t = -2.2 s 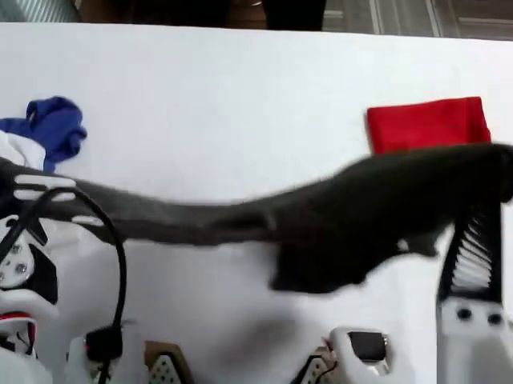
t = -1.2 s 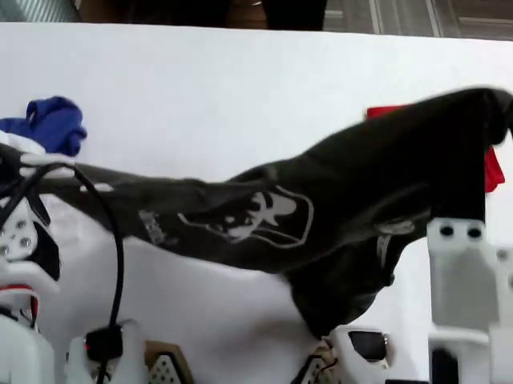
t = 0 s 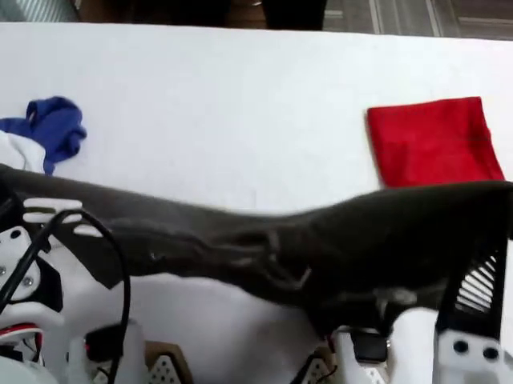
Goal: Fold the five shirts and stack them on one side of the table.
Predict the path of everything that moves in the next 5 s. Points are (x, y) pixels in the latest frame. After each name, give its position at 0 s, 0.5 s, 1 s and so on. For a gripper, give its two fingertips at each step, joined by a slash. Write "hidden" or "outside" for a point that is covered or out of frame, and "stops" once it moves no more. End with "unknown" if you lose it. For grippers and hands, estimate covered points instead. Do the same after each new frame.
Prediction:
dark green printed t-shirt: (285, 244) (256, 194) (249, 182) (242, 170) (240, 181) (239, 194) (239, 199) (239, 207) (240, 213) (240, 216) (240, 219)
left gripper: (0, 178)/(5, 173) (4, 126)/(11, 122) (42, 102)/(49, 99) (79, 78)/(87, 77) (109, 98)/(116, 98) (121, 130)/(128, 130) (109, 138)/(116, 138) (108, 171)/(115, 172) (108, 198)/(115, 199) (108, 218)/(115, 219) (107, 238)/(115, 240)
right gripper: (504, 191)/(511, 194) (462, 38)/(471, 38) (422, 36)/(431, 37) (382, 34)/(390, 35) (350, 69)/(358, 69) (341, 111)/(349, 110) (342, 117)/(350, 116) (342, 146)/(350, 145) (344, 189)/(352, 187) (347, 232)/(354, 230) (350, 275)/(357, 273)

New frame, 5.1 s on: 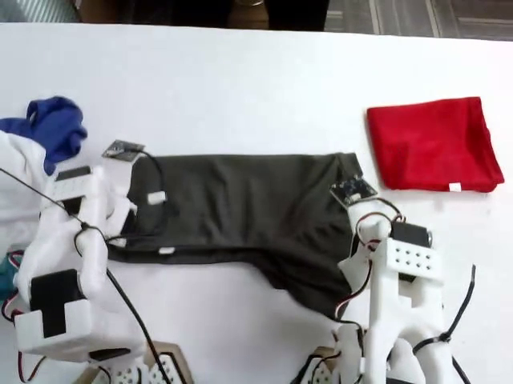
left gripper: (107, 242)/(115, 244) (108, 246)/(115, 248) (108, 250)/(116, 251) (107, 247)/(116, 248) (100, 219)/(117, 217) (97, 192)/(121, 189) (101, 175)/(127, 171) (93, 167)/(111, 162) (95, 174)/(113, 169) (103, 198)/(123, 196) (111, 222)/(133, 223)
right gripper: (350, 284)/(358, 282) (349, 287)/(358, 284) (349, 289)/(358, 286) (348, 291)/(358, 288) (348, 291)/(358, 288) (348, 291)/(358, 288) (348, 291)/(358, 288) (348, 290)/(359, 286) (348, 283)/(367, 276) (350, 264)/(370, 257) (352, 245)/(374, 238)

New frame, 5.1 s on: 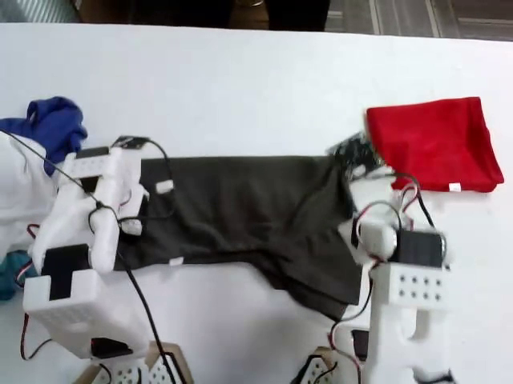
left gripper: (112, 227)/(135, 228) (111, 231)/(134, 232) (103, 232)/(125, 233) (90, 212)/(112, 214) (105, 205)/(128, 204) (111, 202)/(134, 201) stops
right gripper: (353, 242)/(374, 234) (325, 208)/(345, 200) (335, 195)/(356, 190) (329, 196)/(350, 188) (297, 263)/(315, 250) (286, 292)/(303, 277) (285, 296)/(302, 280) (282, 299)/(298, 286) (289, 292)/(305, 278) (295, 299)/(313, 286) (296, 310)/(313, 296)

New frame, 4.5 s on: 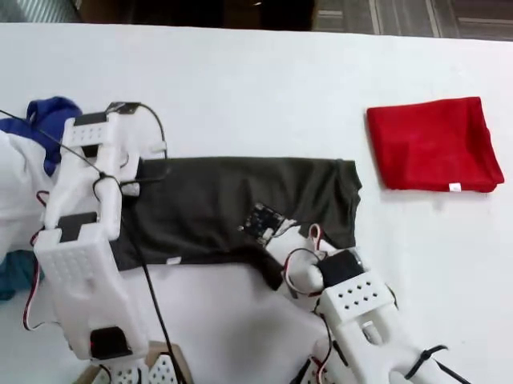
dark green printed t-shirt: (237, 220) (237, 220) (237, 220) (232, 212) (228, 205) stops
right gripper: (295, 299)/(313, 286) (296, 310)/(313, 296) (302, 302)/(309, 296) (308, 255)/(314, 250) (317, 211)/(323, 206) (337, 176)/(344, 172) (299, 207)/(306, 202) (278, 199)/(292, 189) (274, 189)/(292, 178) (273, 182)/(292, 171) (271, 177)/(291, 167)

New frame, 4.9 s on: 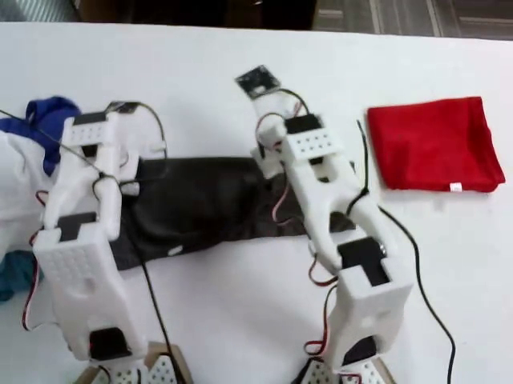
left gripper: (111, 202)/(134, 201) (111, 202)/(134, 201) (111, 202)/(134, 201) (111, 202)/(134, 201) (111, 202)/(134, 201) (110, 202)/(133, 201) (109, 202)/(132, 201) (102, 226)/(125, 226) (98, 236)/(120, 237) (90, 216)/(112, 216) (89, 206)/(112, 205)
right gripper: (272, 176)/(292, 166) (268, 183)/(287, 172) (264, 190)/(281, 178) (260, 195)/(277, 182) (259, 195)/(277, 182) (278, 196)/(297, 185) (311, 200)/(330, 190) (318, 215)/(337, 206) (325, 219)/(345, 211) (301, 214)/(320, 203) (276, 214)/(294, 201)

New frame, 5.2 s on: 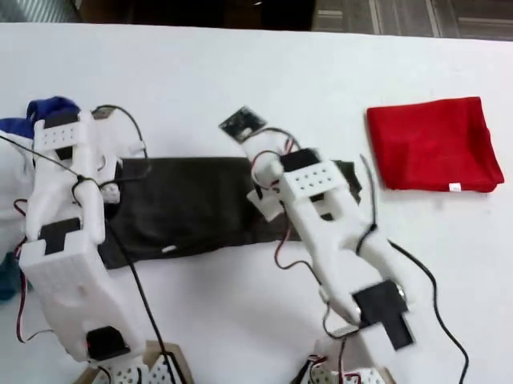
dark green printed t-shirt: (224, 205) (224, 205) (224, 205) (224, 206) (198, 209) (203, 208) (243, 205) (254, 205) stops
left gripper: (92, 209)/(115, 207) (89, 207)/(113, 205) (87, 206)/(111, 204) (108, 208)/(115, 206) (75, 198)/(82, 195) (128, 184)/(135, 184) (239, 181)/(245, 184) (253, 188)/(260, 191) (153, 182)/(169, 180) (53, 175)/(78, 169) (40, 251)/(64, 247)
right gripper: (271, 216)/(289, 202) (319, 228)/(339, 217) (364, 250)/(386, 242) (409, 300)/(430, 301) (404, 311)/(423, 313) (404, 311)/(423, 313) (404, 311)/(423, 313) (403, 309)/(423, 310) (400, 297)/(419, 297) (396, 285)/(416, 284) (304, 228)/(324, 221)

